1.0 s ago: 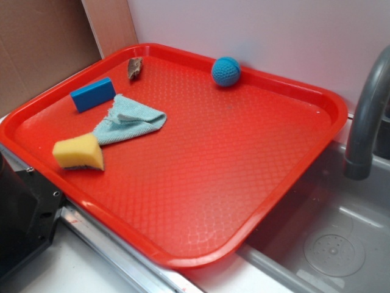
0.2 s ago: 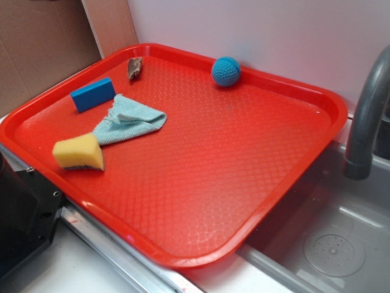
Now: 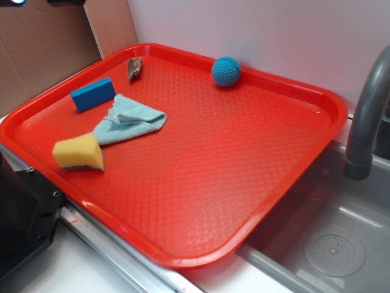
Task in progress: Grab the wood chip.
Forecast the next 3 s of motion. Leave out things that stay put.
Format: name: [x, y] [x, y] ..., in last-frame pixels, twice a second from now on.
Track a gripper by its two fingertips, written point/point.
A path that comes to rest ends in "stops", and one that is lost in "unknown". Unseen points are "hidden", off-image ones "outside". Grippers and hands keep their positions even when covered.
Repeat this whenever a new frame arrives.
brown wood chip: [135, 68] [135, 68] [135, 68] [132, 68] [129, 69] [122, 53] [112, 26]
robot's right gripper: [23, 3]/[70, 2] [63, 26]/[110, 16] [95, 49]/[134, 40] [112, 68]/[149, 61] [120, 71]/[144, 66] [116, 70]/[138, 68] [116, 31]/[140, 31]

